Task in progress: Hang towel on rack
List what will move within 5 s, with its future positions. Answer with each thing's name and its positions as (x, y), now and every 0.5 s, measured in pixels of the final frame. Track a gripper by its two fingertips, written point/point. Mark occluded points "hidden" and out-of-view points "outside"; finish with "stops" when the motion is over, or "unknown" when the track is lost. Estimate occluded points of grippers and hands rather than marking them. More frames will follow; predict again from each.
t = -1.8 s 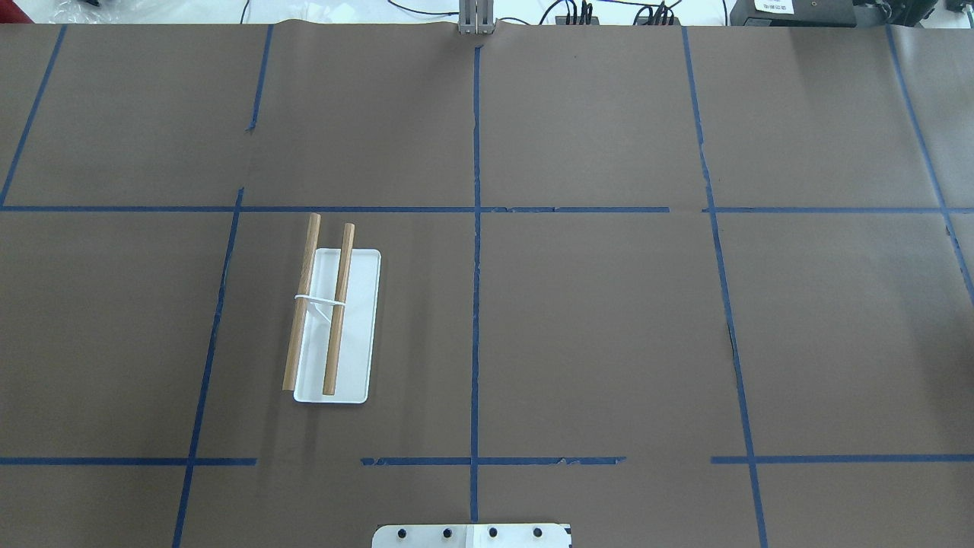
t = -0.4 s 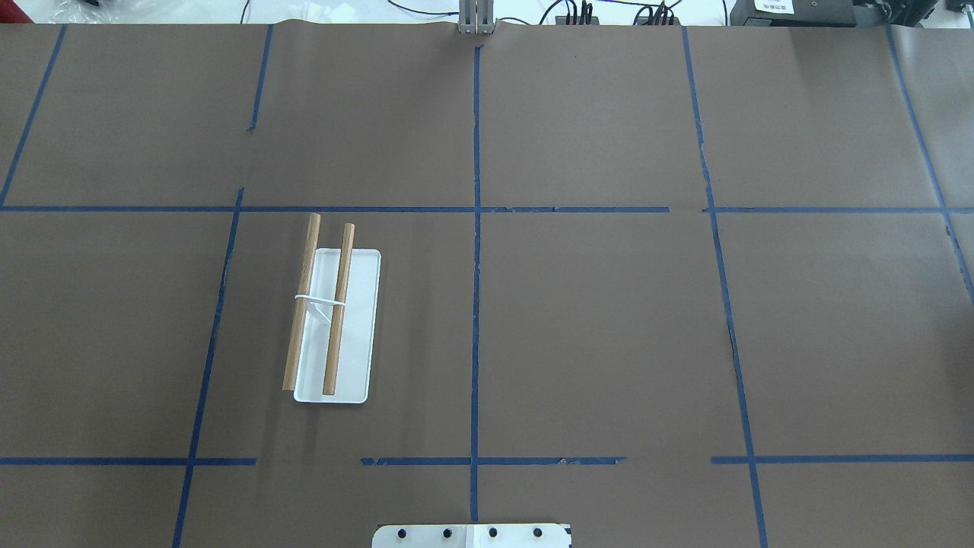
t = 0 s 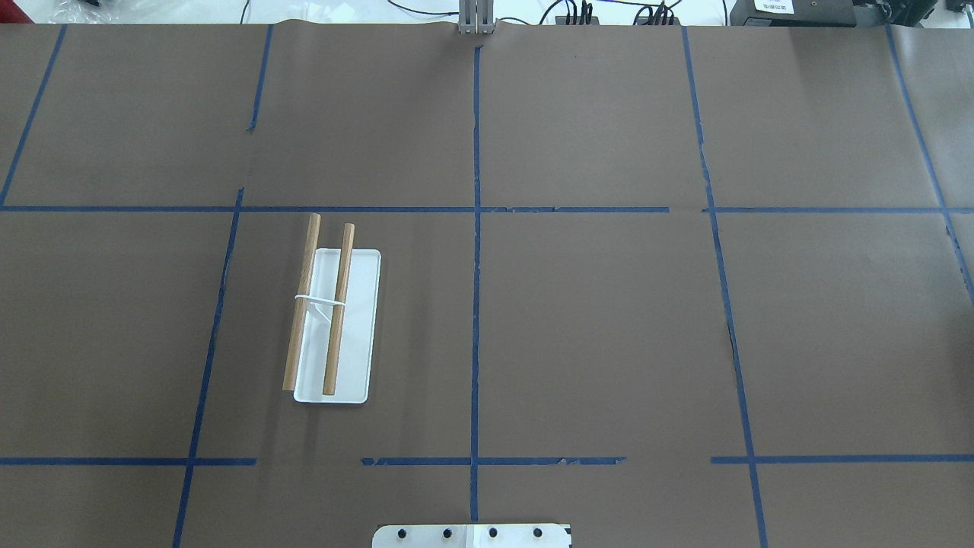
purple towel: hidden hidden hidden (922, 195) (840, 192) (720, 193) (608, 198) (542, 226) (508, 244) (499, 246) (496, 247)
robot's left gripper: outside outside outside outside outside (108, 85)/(159, 97) (280, 166)/(336, 144) (383, 201)/(435, 159) (425, 211)/(469, 161) (454, 236)/(493, 192) (478, 225)/(486, 216)
robot's right gripper: outside outside outside outside (852, 163)/(852, 162) (719, 159)/(720, 158) (634, 177)/(636, 175) (561, 209)/(562, 208) (525, 231)/(527, 230) (515, 231)/(517, 230) (517, 234)/(519, 232)

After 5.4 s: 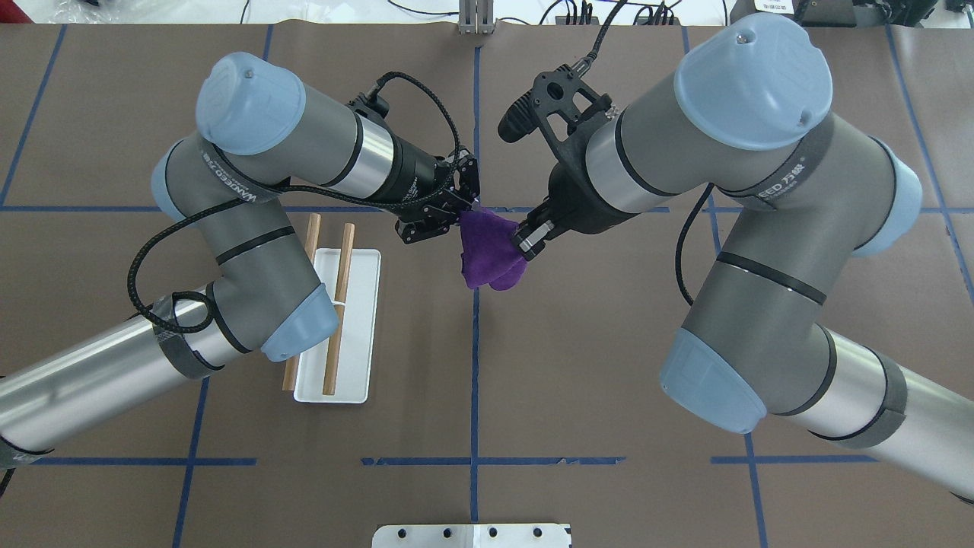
purple towel: (493, 250) (440, 254) (377, 250) (322, 256) stops
robot's left gripper: (478, 221)/(481, 218) (435, 226)/(438, 224) (357, 213)/(359, 211) (294, 228)/(297, 226) (283, 240)/(293, 235) (278, 244)/(298, 234) (238, 239)/(287, 221) (149, 191)/(203, 188) (16, 173)/(72, 190) outside outside
robot's right gripper: (516, 241)/(526, 232) (552, 251)/(591, 218) (615, 233)/(660, 201) (694, 218)/(733, 182) (712, 215)/(749, 177) (713, 214)/(750, 176) (731, 203)/(771, 167) (834, 193)/(875, 159) outside outside outside

